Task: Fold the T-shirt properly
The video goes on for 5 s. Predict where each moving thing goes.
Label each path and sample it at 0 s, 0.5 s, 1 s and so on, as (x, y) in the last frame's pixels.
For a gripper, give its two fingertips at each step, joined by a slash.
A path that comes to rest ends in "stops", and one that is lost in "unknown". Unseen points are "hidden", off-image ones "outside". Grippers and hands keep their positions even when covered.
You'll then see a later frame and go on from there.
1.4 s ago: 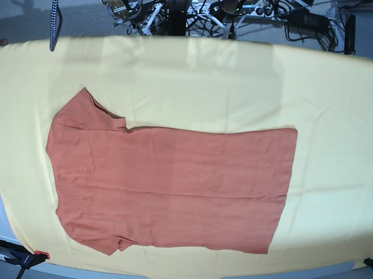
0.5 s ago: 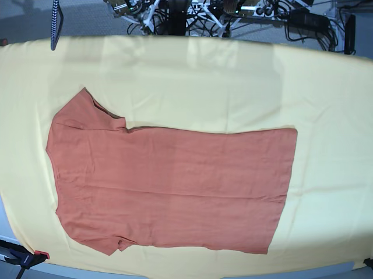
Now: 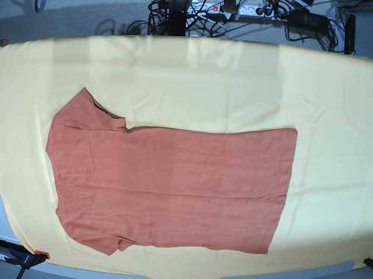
salmon-red T-shirt: (164, 183) (164, 183) (164, 183) (164, 183) (164, 183) (164, 183) (164, 183) (163, 178) (161, 159) (163, 130) (163, 125)
robot's left gripper: outside outside (281, 43)/(280, 43) (291, 94)/(291, 94) (286, 112)/(280, 94) (281, 144)/(278, 127) (276, 142)/(276, 138) (278, 144)/(278, 143) (285, 122)/(285, 120) (287, 75)/(287, 73) (283, 69)/(283, 67)
robot's right gripper: outside outside (79, 23)/(78, 23) (99, 89)/(98, 90) (113, 79)/(96, 94) (110, 79)/(93, 94) (101, 91)/(86, 105) (74, 109)/(73, 110) (66, 79)/(65, 80) (66, 43)/(65, 45) (65, 61)/(64, 62)

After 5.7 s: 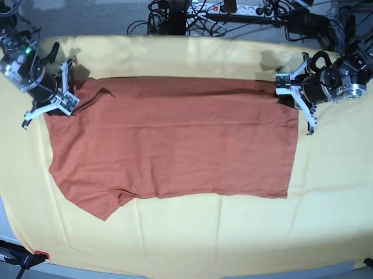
salmon-red T-shirt: (166, 136) (166, 139) (166, 141) (166, 142) (166, 142) (166, 142) (166, 143) (166, 144) (166, 142) (165, 142) (163, 136)
robot's left gripper: (279, 102)/(278, 101) (277, 115)/(277, 113) (280, 125)/(279, 116) (293, 126)/(293, 104) (288, 101)/(290, 79) (287, 107)/(288, 86) (292, 102)/(293, 82) (286, 106)/(287, 97) (283, 109)/(284, 89) (288, 107)/(288, 105) (290, 94)/(291, 91)
robot's right gripper: (75, 113)/(74, 115) (82, 124)/(81, 125) (79, 131)/(77, 132) (72, 113)/(62, 129) (63, 88)/(55, 104) (48, 98)/(47, 100) (53, 93)/(48, 101) (53, 94)/(48, 101) (52, 94)/(48, 101) (49, 100)/(47, 102) (40, 85)/(38, 87)

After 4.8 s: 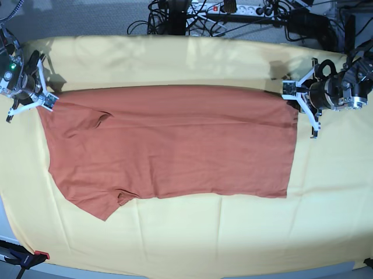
salmon-red T-shirt: (164, 142) (160, 126) (160, 122) (160, 118) stops
robot's left gripper: (289, 104)/(289, 102) (296, 91)/(296, 89) (291, 86)/(291, 83) (295, 90)/(296, 73) (315, 159)/(306, 139) (306, 177)/(292, 171) (266, 171)/(255, 167) (263, 175)/(262, 175) (264, 179)/(264, 178) stops
robot's right gripper: (42, 96)/(41, 98) (31, 71)/(30, 73) (33, 57)/(32, 60) (35, 49)/(26, 64) (33, 78)/(24, 98) (36, 91)/(26, 111) (40, 93)/(30, 112) (53, 145)/(36, 158) (55, 174)/(38, 179) (62, 172)/(47, 172) (68, 177)/(66, 177)

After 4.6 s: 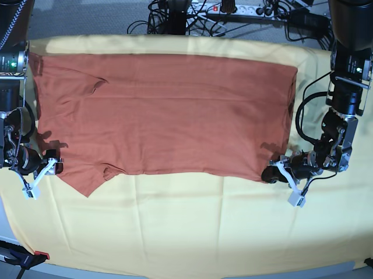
salmon-red T-shirt: (160, 117) (160, 116) (160, 116) (160, 116) (160, 110) (160, 105) (158, 101) (153, 96) stops
robot's left gripper: (264, 178)/(263, 178) (264, 178)/(263, 177) (258, 173)/(257, 173) (256, 171)/(255, 170) (269, 150)/(268, 149) (280, 151)/(279, 150) (282, 137)/(282, 136) (284, 111)/(283, 108) (284, 108)/(279, 95) stops
robot's right gripper: (68, 171)/(53, 172) (70, 179)/(68, 180) (66, 181)/(64, 181) (63, 167)/(62, 168) (53, 161)/(51, 162) (51, 156)/(50, 157) (54, 152)/(52, 153) (57, 150)/(50, 154) (77, 155)/(63, 164) (91, 152)/(80, 157) (89, 155)/(88, 155)

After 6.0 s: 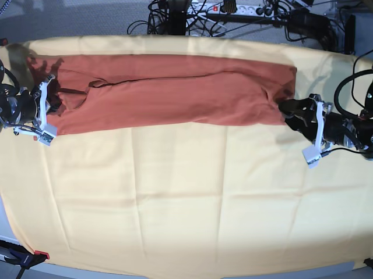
robot's left gripper: (287, 119)/(281, 106) (303, 128)/(297, 114) (319, 128)/(312, 115) (355, 168)/(346, 163) (323, 121)/(314, 118) (301, 110)/(293, 108) (290, 107)/(282, 105) (302, 104)/(294, 101) (282, 97)/(274, 94) (270, 96)/(269, 96) (283, 109)/(282, 108)
robot's right gripper: (64, 104)/(63, 105) (59, 85)/(50, 100) (71, 100)/(71, 101) stops

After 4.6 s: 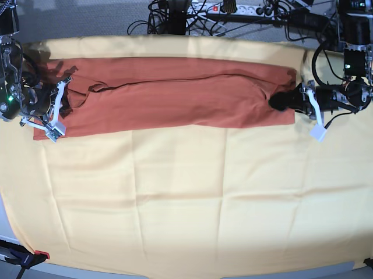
salmon-red T-shirt: (160, 96) (159, 97) (158, 99) (146, 99) (131, 98) (125, 98) stops
robot's left gripper: (273, 101)/(272, 101) (282, 108)/(282, 107) (271, 115)/(270, 114) (236, 99)/(235, 97) (202, 113)/(201, 112) (168, 102)/(167, 101) (165, 120)/(152, 108) (139, 88)/(138, 86) (183, 122)/(183, 121) (149, 89)/(149, 89) (155, 91)/(155, 91)
robot's right gripper: (74, 101)/(73, 102) (74, 101)/(73, 102) (74, 101)/(73, 102) (74, 102)/(73, 102) (74, 102)/(73, 102) (74, 102)/(73, 102) (76, 101)/(75, 101) (76, 101)/(75, 101) (76, 101)/(75, 101) (76, 101)/(75, 101) (73, 118)/(73, 119)

